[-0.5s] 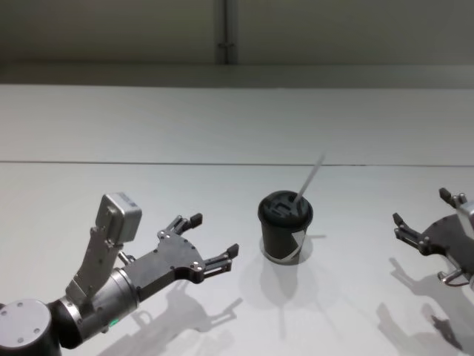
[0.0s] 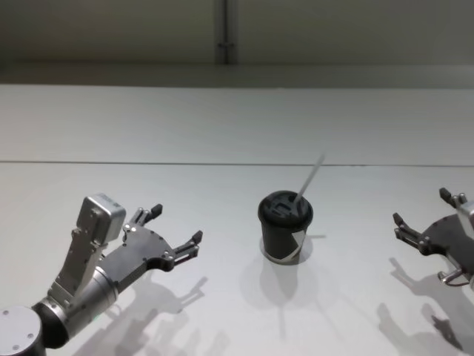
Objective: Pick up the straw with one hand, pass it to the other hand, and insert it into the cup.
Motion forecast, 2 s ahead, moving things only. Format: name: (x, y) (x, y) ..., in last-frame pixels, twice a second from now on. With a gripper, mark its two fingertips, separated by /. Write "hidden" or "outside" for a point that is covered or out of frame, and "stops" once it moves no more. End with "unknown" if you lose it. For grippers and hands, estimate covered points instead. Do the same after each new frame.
left gripper: (161, 207)/(201, 233) (119, 197)/(163, 220) (109, 194)/(154, 217) (103, 193)/(149, 215) (104, 193)/(150, 215)

